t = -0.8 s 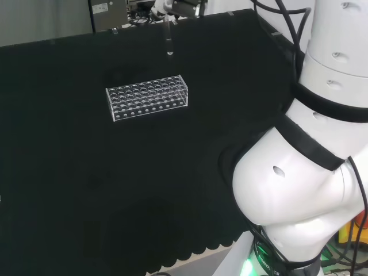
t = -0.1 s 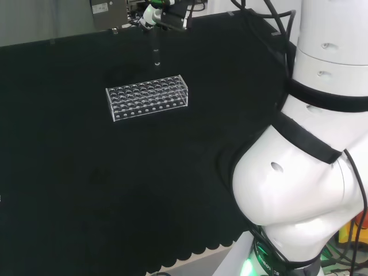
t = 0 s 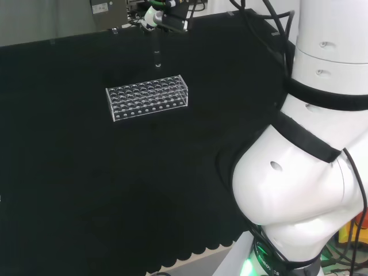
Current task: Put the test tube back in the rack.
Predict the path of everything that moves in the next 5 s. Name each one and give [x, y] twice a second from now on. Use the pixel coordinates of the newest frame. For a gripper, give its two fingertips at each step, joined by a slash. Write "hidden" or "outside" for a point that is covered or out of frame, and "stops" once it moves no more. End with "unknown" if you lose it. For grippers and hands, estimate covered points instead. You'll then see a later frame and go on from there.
clear glass test tube: [156, 48] [159, 57] [156, 60] [155, 64] [156, 68] [156, 69] [156, 70] [157, 71] [158, 74] [158, 77] [157, 81]
robot gripper: [148, 31]/[158, 33] [152, 40]/[162, 43] [149, 44]/[159, 46] [148, 49]/[158, 51] [149, 53]/[159, 55] [150, 54]/[160, 57] [150, 54]/[160, 57] [150, 55]/[160, 58] [152, 59]/[161, 62] [152, 64]/[162, 66] [151, 68]/[161, 70]

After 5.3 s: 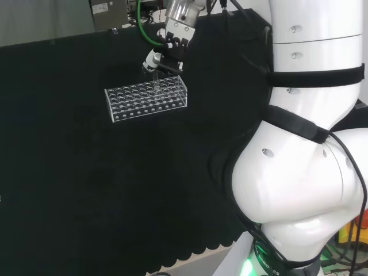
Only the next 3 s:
robot gripper: [150, 71]/[159, 74] [150, 75]/[159, 77] [149, 76]/[159, 79] [148, 77]/[160, 79] [147, 78]/[160, 80] [145, 62]/[161, 63] [144, 45]/[162, 47]

